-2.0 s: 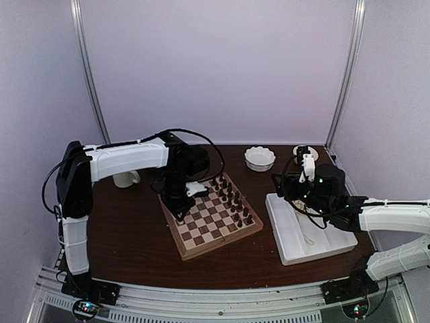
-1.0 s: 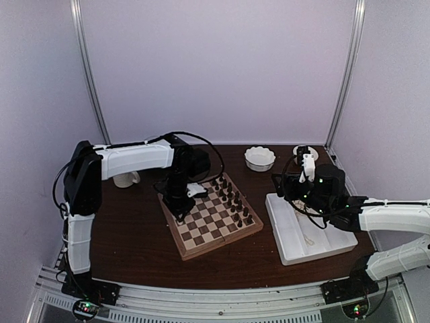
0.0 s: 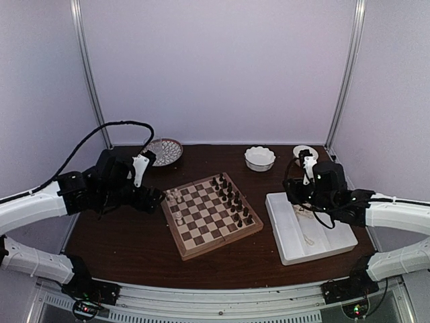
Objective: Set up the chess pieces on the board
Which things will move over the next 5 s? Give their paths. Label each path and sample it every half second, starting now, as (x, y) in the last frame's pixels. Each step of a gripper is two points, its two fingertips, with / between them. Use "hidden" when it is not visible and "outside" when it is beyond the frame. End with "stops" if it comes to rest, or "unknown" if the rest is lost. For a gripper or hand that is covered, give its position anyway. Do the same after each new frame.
white chess pawn: (300, 207) hidden hidden hidden hidden (301, 197) (279, 190) (244, 189) (221, 197) (213, 209) (207, 214)
robot's left gripper: (141, 183)/(165, 196) (137, 186)/(161, 197) (137, 183)/(162, 195) (137, 183)/(162, 195) (137, 182)/(161, 194) (141, 182)/(163, 195) (169, 191)/(181, 208) (171, 189)/(183, 207) (179, 194)/(187, 210) (192, 207)/(196, 218) (200, 210)/(203, 220)
robot's right gripper: (284, 183)/(295, 182) (301, 201)/(308, 200) (300, 212)/(305, 212) (300, 212)/(306, 211) (301, 212)/(304, 212) (304, 198)/(307, 198) (283, 195)/(285, 194) (246, 181)/(249, 179) (222, 202)/(224, 200) (213, 215)/(215, 212) (207, 219)/(209, 216)

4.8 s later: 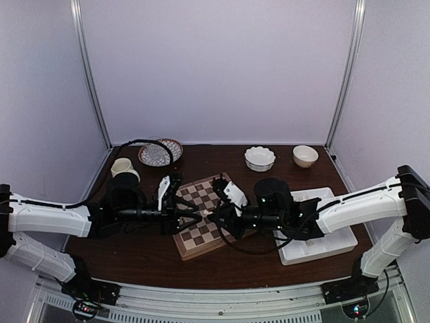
white chess pawn: (207, 213) (206, 216) (206, 216) (207, 216) (207, 216) (205, 213) (200, 208) (198, 207) (197, 207) (191, 202) (185, 197)
tall white chess piece: hidden hidden hidden hidden hidden (210, 216) (208, 211) (211, 211) (210, 210) (214, 206) (218, 201)
robot's left gripper: (198, 209)/(202, 219) (202, 212)/(204, 218) (204, 214)/(205, 217) (205, 213)/(206, 217) (205, 216)/(206, 217) (202, 213)/(203, 214) (196, 206)/(196, 208) (193, 206)/(193, 207) (194, 207)/(194, 209) (194, 208)/(195, 210) (186, 194)/(187, 195)
robot's right gripper: (208, 218)/(211, 215) (206, 222)/(208, 218) (205, 222)/(207, 219) (206, 221)/(208, 218) (207, 220)/(210, 217) (204, 223)/(213, 211) (212, 214)/(221, 198) (213, 215)/(216, 205) (212, 216)/(213, 211) (213, 211)/(214, 209) (222, 202)/(223, 201)

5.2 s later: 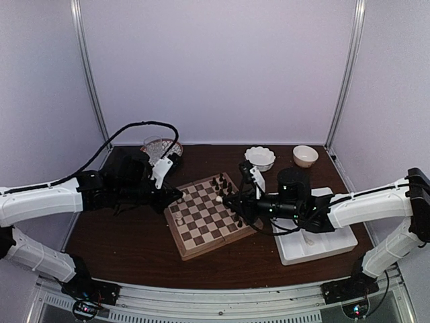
white chess pawn: (183, 195) hidden hidden hidden hidden hidden hidden hidden (182, 205) hidden hidden
tall white chess piece: (220, 199) (221, 201) (223, 202) (224, 201) (224, 201) (224, 201) (224, 201) (223, 202) (216, 208) (207, 217) (204, 221)
robot's left gripper: (179, 193)/(181, 195) (179, 195)/(181, 197) (185, 196)/(186, 197) (181, 201)/(183, 203) (180, 202)/(181, 203) (181, 204)/(182, 205) (180, 203)/(183, 206) (178, 197)/(184, 201) (179, 194)/(187, 206) (193, 202)/(199, 228) (200, 211)/(202, 232)
robot's right gripper: (224, 202)/(225, 200) (225, 204)/(226, 202) (227, 204)/(228, 203) (228, 202)/(230, 201) (228, 202)/(230, 201) (228, 202)/(230, 201) (228, 202)/(230, 201) (227, 204)/(229, 202) (220, 209)/(221, 208) (212, 219)/(212, 217) (208, 221)/(209, 220)

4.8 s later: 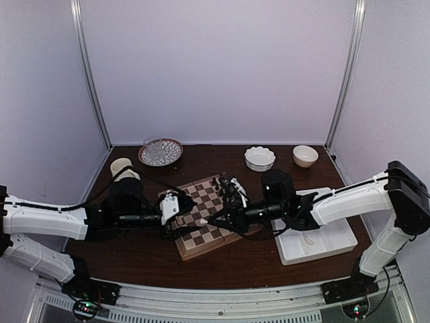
tall white chess piece: (205, 221) (203, 221) (201, 223) (202, 221) (203, 216) (204, 217) hidden hidden (213, 229) stops
robot's left gripper: (197, 205)/(201, 228) (202, 216)/(203, 233) (203, 221)/(204, 228) (203, 219)/(203, 224) (203, 214)/(203, 219) (196, 198)/(203, 224) (151, 171)/(170, 190) (136, 169)/(161, 186) (133, 168)/(159, 185) (150, 172)/(174, 191) (195, 194)/(208, 210)
robot's right gripper: (209, 221)/(210, 220) (207, 221)/(208, 220) (206, 222)/(207, 221) (207, 220)/(209, 216) (208, 218)/(209, 216) (207, 210)/(208, 209) (216, 210)/(217, 209) (212, 225)/(214, 223) (210, 231)/(217, 223) (212, 216)/(222, 203) (258, 200)/(272, 191)

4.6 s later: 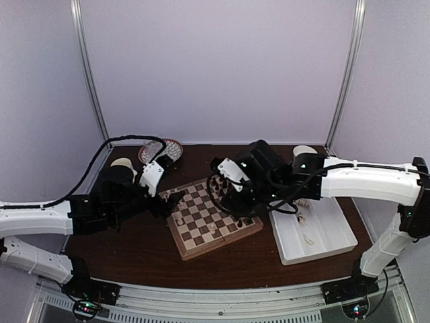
tall white chess piece: (213, 228) (213, 228) (213, 228) (213, 228) hidden hidden hidden hidden hidden hidden (173, 209)
robot's left gripper: (164, 175)/(184, 193) (200, 201)/(212, 215) (207, 212)/(215, 224) (209, 218)/(216, 226) (211, 222)/(216, 230) (211, 224)/(216, 230) (215, 226)/(216, 227) (203, 214)/(204, 215) (169, 189)/(171, 190) (170, 198)/(172, 199) (172, 203)/(174, 204)
robot's right gripper: (222, 204)/(234, 191) (265, 190)/(281, 184) (276, 180)/(292, 177) (273, 182)/(289, 179) stops

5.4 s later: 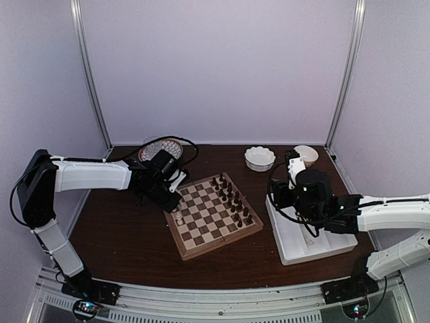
robot's left gripper: (173, 204)/(174, 205) (174, 202)/(175, 203) (174, 202)/(176, 203) (173, 201)/(177, 203) (174, 201)/(177, 203) (173, 200)/(178, 204) (173, 201)/(178, 204) (173, 201)/(178, 205) (171, 200)/(178, 205) (164, 192)/(173, 198) (147, 179)/(169, 191)
robot's right gripper: (272, 181)/(288, 178) (271, 181)/(287, 178) (271, 181)/(287, 178) (271, 182)/(287, 178) (271, 182)/(287, 179) (271, 182)/(287, 179) (271, 182)/(287, 179) (271, 182)/(287, 179) (271, 182)/(287, 179) (271, 182)/(287, 179) (290, 179)/(302, 179)

